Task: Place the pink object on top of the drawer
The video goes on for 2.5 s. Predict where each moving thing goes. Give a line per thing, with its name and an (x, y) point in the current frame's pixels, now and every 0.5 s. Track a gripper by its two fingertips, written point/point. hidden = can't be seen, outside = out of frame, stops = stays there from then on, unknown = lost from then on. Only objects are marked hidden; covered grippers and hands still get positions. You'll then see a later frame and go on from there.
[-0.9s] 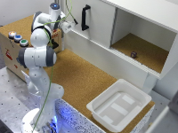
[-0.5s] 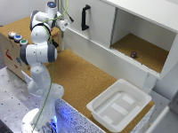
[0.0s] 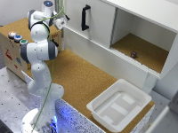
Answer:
gripper: (49, 27)/(46, 29) (52, 22)/(46, 27) (58, 22)/(49, 26) (59, 23)/(50, 27) (58, 25)/(49, 28) (59, 39)/(50, 40)

